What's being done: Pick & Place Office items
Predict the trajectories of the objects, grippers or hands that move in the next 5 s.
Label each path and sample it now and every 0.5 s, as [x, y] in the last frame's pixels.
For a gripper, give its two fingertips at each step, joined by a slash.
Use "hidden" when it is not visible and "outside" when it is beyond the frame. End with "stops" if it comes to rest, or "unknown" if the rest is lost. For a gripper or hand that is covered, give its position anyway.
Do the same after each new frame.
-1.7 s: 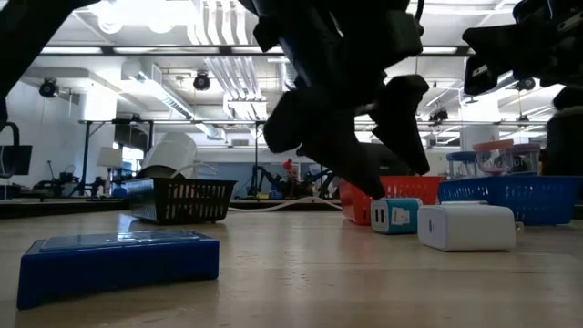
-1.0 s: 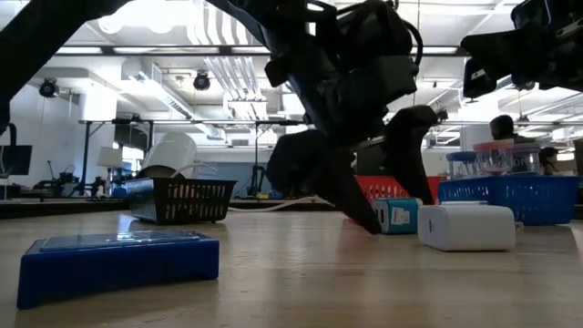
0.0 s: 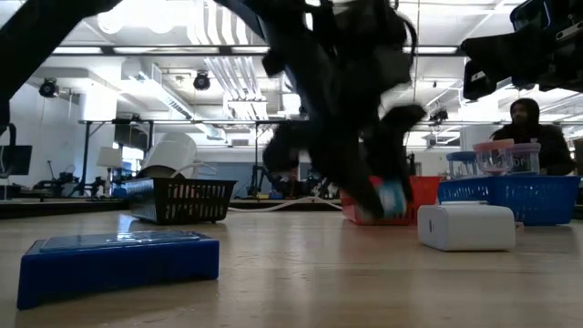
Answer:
teal USB charger: [382, 200] [299, 49] [197, 7] [150, 26] [141, 60] [142, 62] [144, 58] [169, 67] [189, 145] [187, 180] hidden
robot's left gripper: [410, 198]/[384, 210] [345, 38]/[323, 35] outside [163, 17]/[153, 4] [157, 57]/[149, 46] [157, 67]/[149, 56] [158, 58]/[153, 46] [183, 65]/[183, 56] [202, 143]/[203, 142] [197, 183]/[196, 185] [199, 177]/[198, 180]

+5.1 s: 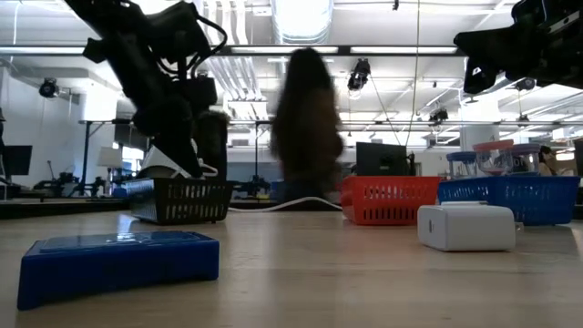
robot's left gripper: [201, 175]/[200, 178] [204, 167]/[204, 169] [196, 55]/[189, 44] [186, 26]/[185, 25] [168, 57]/[168, 57] [167, 71]/[166, 71] [168, 59]/[167, 58] [189, 46]/[188, 44] [194, 68]/[192, 60] [187, 132]/[182, 77] [162, 206]/[155, 184]
robot's right gripper: [454, 40]/[454, 40] [454, 41]/[454, 41] [454, 43]/[453, 43] [453, 43]/[452, 43] [452, 43]/[452, 43] [452, 45]/[452, 45] [450, 50]/[450, 50] [446, 53]/[446, 53] [447, 46]/[447, 46] stops

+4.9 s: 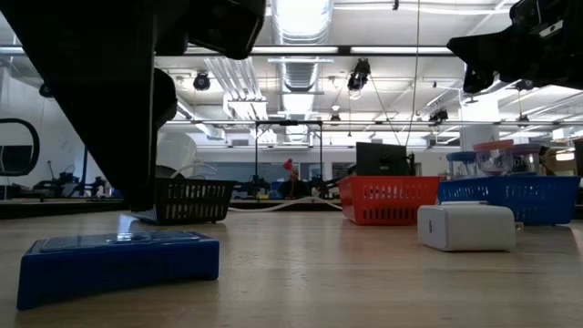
flat blue box: [118, 266] [124, 260] [130, 254] [139, 230] [162, 138] [184, 47] [181, 52] [185, 45] [207, 27] [257, 9] hidden
robot's left gripper: [158, 203]/[148, 175] [163, 226]/[154, 224] [153, 252]/[128, 274] [158, 249]/[139, 258] [245, 59]/[235, 43] [208, 25]/[203, 12] [188, 66]/[182, 59] [191, 55]/[186, 46] [208, 39]/[203, 26] [272, 15]/outside outside
robot's right gripper: [447, 44]/[447, 44] [447, 47]/[446, 47] [446, 48]/[446, 48] [446, 52]/[446, 52] [445, 56]/[445, 56] [445, 74]/[445, 75] [453, 67]/[453, 67] [461, 28]/[461, 28] [438, 2]/[432, 5] outside outside

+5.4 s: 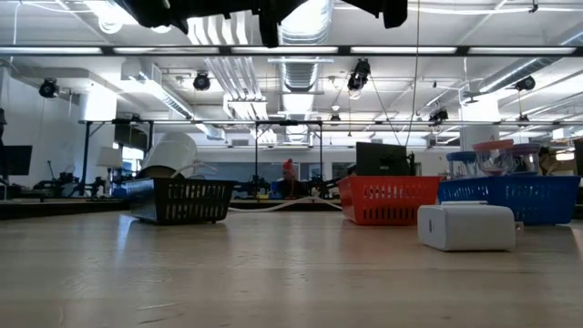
flat blue box: [299, 1] [305, 4] [305, 5] [305, 5] [339, 2] hidden hidden hidden hidden [472, 26] [440, 28]
robot's left gripper: outside outside outside outside [304, 7]/outside outside [174, 32]/[173, 31] [163, 46]/[163, 46] [163, 56]/[163, 55] [163, 50]/[163, 50] [165, 27]/[164, 27]
robot's right gripper: outside outside outside outside outside outside outside outside outside/[471, 7] outside/[462, 18] [444, 15]/[431, 33]

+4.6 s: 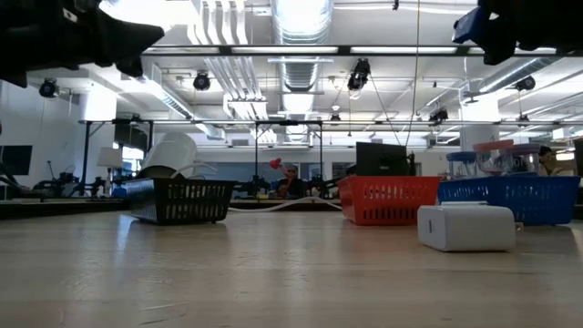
flat blue box: [472, 26] [432, 28] [398, 39] [391, 86] [383, 132] hidden hidden hidden hidden hidden hidden
robot's left gripper: [163, 35]/[162, 34] [165, 28]/[165, 27] [166, 37]/[166, 36] [166, 34]/[165, 33] [166, 34]/[165, 33] [166, 34]/[165, 34] [166, 35]/[166, 34] [166, 35]/[166, 34] [166, 36]/[166, 35] [167, 39]/[166, 38] [179, 59]/[179, 59]
robot's right gripper: [478, 2]/[457, 23] [436, 10]/[424, 29] [387, 22]/[382, 40] [377, 90]/[376, 98] [370, 126]/[371, 131] [371, 160]/[372, 160] [373, 185]/[375, 182] [374, 187]/[374, 184] [366, 144]/[367, 148] [395, 42]/[390, 54] [437, 39]/[434, 42]

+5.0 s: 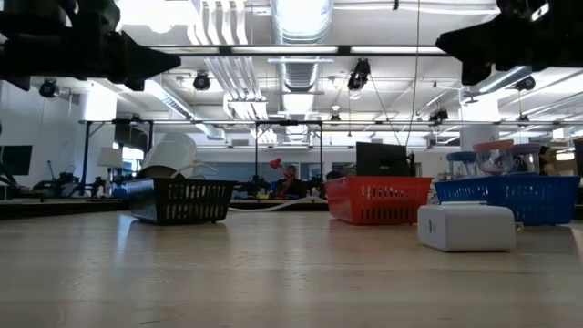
white power adapter: [466, 228] [466, 228] [466, 228] [466, 228] [466, 228] [466, 228] [466, 229] [460, 206] [453, 177] [445, 148] [373, 27]
robot's left gripper: [179, 59]/[179, 59] [212, 62]/[212, 62] [289, 28]/[289, 27] [386, 52]/[393, 34] [434, 92]/[464, 57] [448, 185]/[496, 167] [442, 195]/[490, 184] [441, 226]/[489, 223] [456, 221]/[484, 218] [441, 184]/[461, 178] outside
robot's right gripper: [437, 39]/[434, 42] [461, 25]/[461, 25] [464, 32]/[464, 32] [463, 35]/[463, 35] [461, 36]/[461, 37] [458, 38]/[458, 38] [458, 44]/[458, 44] [456, 46]/[456, 47] [455, 54]/[455, 54] stops

